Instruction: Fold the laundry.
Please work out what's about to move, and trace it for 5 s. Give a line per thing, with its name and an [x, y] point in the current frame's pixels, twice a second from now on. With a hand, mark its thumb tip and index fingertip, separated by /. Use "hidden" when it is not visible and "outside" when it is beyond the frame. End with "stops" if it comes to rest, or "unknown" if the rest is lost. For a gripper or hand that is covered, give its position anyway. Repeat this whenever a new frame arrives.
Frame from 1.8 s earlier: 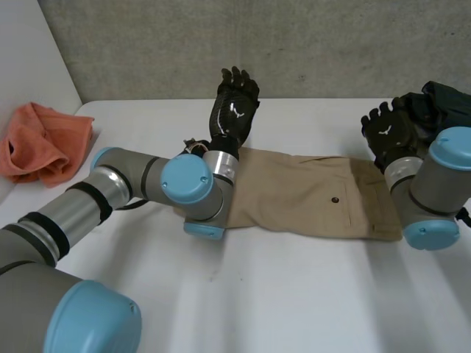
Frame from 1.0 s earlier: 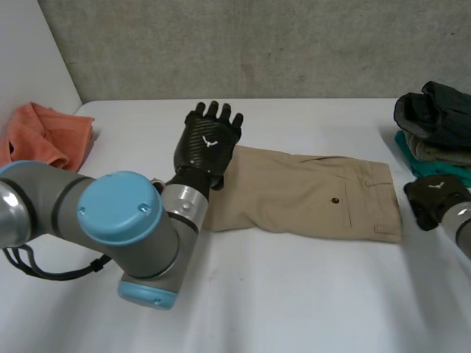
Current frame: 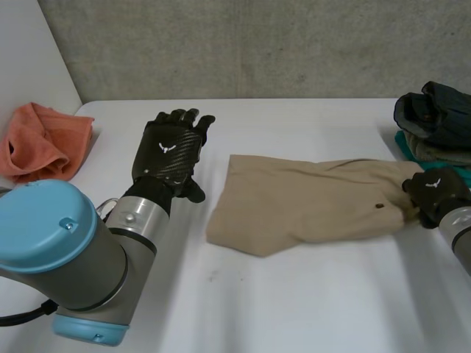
khaki shorts: [309, 202] [271, 193] [272, 210] [271, 210] [269, 210] [266, 207] [306, 141] [403, 65] [449, 97] [447, 117] [446, 130]
left robot hand: [200, 198]/[212, 118] [193, 188]/[202, 105] [252, 181]/[269, 112] [249, 187]/[270, 117] [246, 194]/[271, 121] [242, 197]/[270, 124] [241, 188]/[268, 113] [252, 179]/[283, 96] [269, 185]/[305, 98] [282, 182]/[323, 86] [247, 138]/[275, 37]
right robot hand: [425, 222]/[408, 191] [233, 213]/[224, 193] [315, 190]/[298, 121] [309, 213]/[287, 149] [303, 235]/[276, 177] [300, 236]/[274, 190] [344, 149]/[329, 116] [409, 48]/[401, 15] outside outside outside

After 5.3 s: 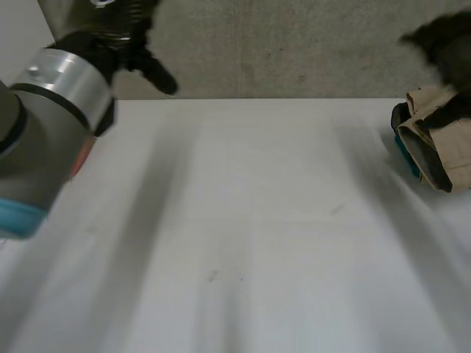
orange towel: [44, 144] [44, 144] [67, 145] [158, 161] [173, 189] [174, 193] [205, 184] [266, 216] [266, 216] [274, 212] [283, 169]
left robot hand: [172, 90]/[168, 0] [60, 151]/[65, 102] [93, 148]/[99, 124] [203, 147]/[212, 120] [132, 157]/[144, 96] [119, 181]/[133, 151] [200, 129]/[208, 104] [270, 235]/[295, 168] [222, 221]/[245, 171] [229, 193]/[244, 166] [187, 147]/[197, 123]
right robot hand: [422, 125]/[402, 38] [353, 230]/[317, 160] [354, 232]/[321, 163] [359, 225]/[330, 154] [321, 248]/[292, 176] [296, 274]/[268, 205] [324, 237]/[304, 168] [364, 199]/[351, 132] [358, 245]/[343, 183] [360, 201]/[351, 180] [366, 131]/[340, 99]

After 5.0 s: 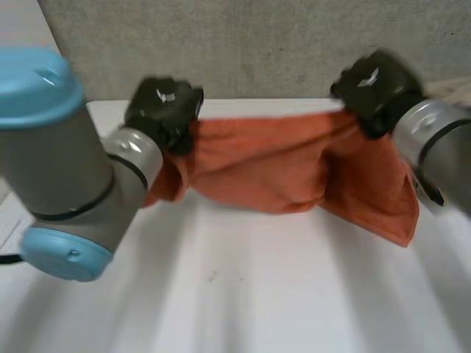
orange towel: [283, 169] [269, 187] [256, 203] [251, 207] [245, 197] [238, 180] [233, 162] [232, 159] [234, 125] [237, 83] [239, 40]
left robot hand: [187, 147]/[197, 123] [182, 190]/[196, 162] [175, 223]/[192, 185] [175, 227]/[187, 191] [168, 184]/[174, 161] [162, 122]/[166, 101] [166, 71]/[167, 47] [167, 57]/[167, 33] [160, 63]/[162, 37] [151, 71]/[156, 43] [141, 79]/[150, 50]
right robot hand: [366, 131]/[340, 99] [324, 191]/[298, 159] [292, 243]/[266, 210] [296, 250]/[271, 217] [329, 223]/[307, 169] [354, 210]/[333, 145] [359, 220]/[336, 159] [369, 239]/[347, 201] [377, 197]/[359, 165] [384, 140]/[370, 108] [391, 82]/[381, 50]

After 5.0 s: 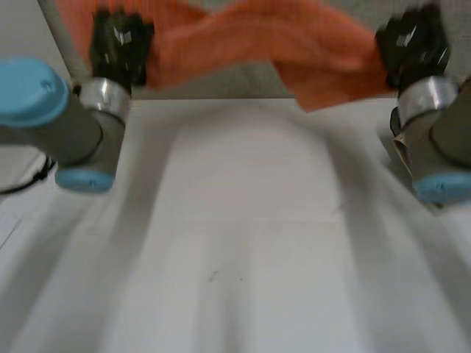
orange towel: [239, 40] [246, 176] [243, 176] [249, 185] [272, 232] [264, 211] [255, 189] [252, 175] [256, 170] [254, 126] [247, 57]
left robot hand: [141, 79]/[150, 50] [145, 201]/[156, 174] [138, 175]/[144, 140] [131, 185]/[135, 163] [113, 177]/[116, 149] [122, 189]/[128, 154] [131, 201]/[139, 159] [118, 182]/[126, 142] [73, 118]/[77, 90] [62, 75]/[63, 52] [74, 46]/[74, 23]
right robot hand: [391, 82]/[381, 50] [363, 220]/[346, 192] [368, 224]/[348, 193] [388, 208]/[369, 179] [447, 157]/[423, 136] [416, 182]/[395, 156] [386, 206]/[367, 177] [391, 190]/[374, 158] [448, 112]/[433, 82] [455, 71]/[442, 40] [427, 54]/[419, 22]

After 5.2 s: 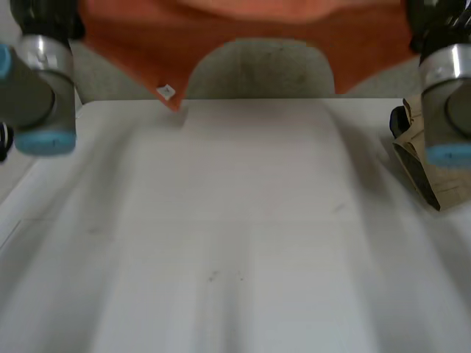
khaki shorts: [444, 140] [444, 140] [443, 140] [443, 134] [442, 133] [440, 136] [440, 138] [439, 141] [435, 146] stops
orange towel: [244, 29] [252, 186] [260, 220] [258, 208] [259, 205] [261, 206] [284, 213] [293, 221] [255, 219] [255, 217] [260, 217]
left robot hand: [80, 34]/[78, 11] [90, 224]/[106, 194] [99, 231]/[117, 200] [137, 170]/[148, 140] [148, 172]/[158, 131] [141, 194]/[152, 138] [135, 205]/[145, 138] [127, 197]/[136, 126] [161, 196]/[175, 125] [210, 195]/[227, 139] [191, 193]/[198, 146]
right robot hand: [417, 47]/[409, 15] [419, 220]/[392, 190] [420, 229]/[393, 201] [394, 176]/[380, 147] [400, 180]/[387, 149] [421, 210]/[406, 180] [448, 211]/[434, 182] [358, 208]/[343, 183] [239, 249]/[214, 211] [321, 253]/[294, 199] [341, 249]/[320, 210]

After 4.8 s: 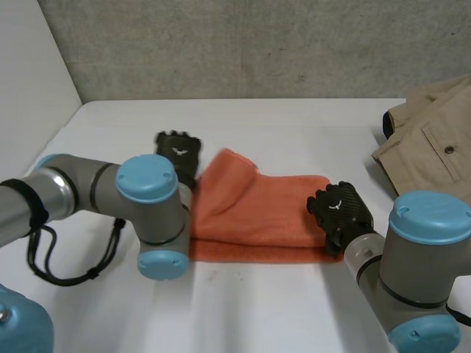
orange towel: [254, 213] [269, 221] [280, 224] [282, 226] [269, 228] [250, 230] [244, 233] [243, 235] [238, 234] [252, 220] [274, 204]
left robot hand: [194, 184]/[199, 145] [185, 207]/[197, 148] [213, 255]/[232, 218] [209, 267]/[234, 209] [190, 244]/[212, 168] [191, 221]/[203, 149] [224, 252]/[235, 193] [208, 237]/[223, 187] [215, 208]/[239, 134] stops
right robot hand: [333, 250]/[310, 207] [354, 246]/[336, 215] [359, 249]/[341, 216] [360, 236]/[342, 203] [312, 231]/[286, 189] [259, 252]/[225, 192] [286, 252]/[259, 190] [291, 244]/[264, 184] [271, 260]/[241, 203] [275, 241]/[250, 198] [291, 204]/[271, 171]

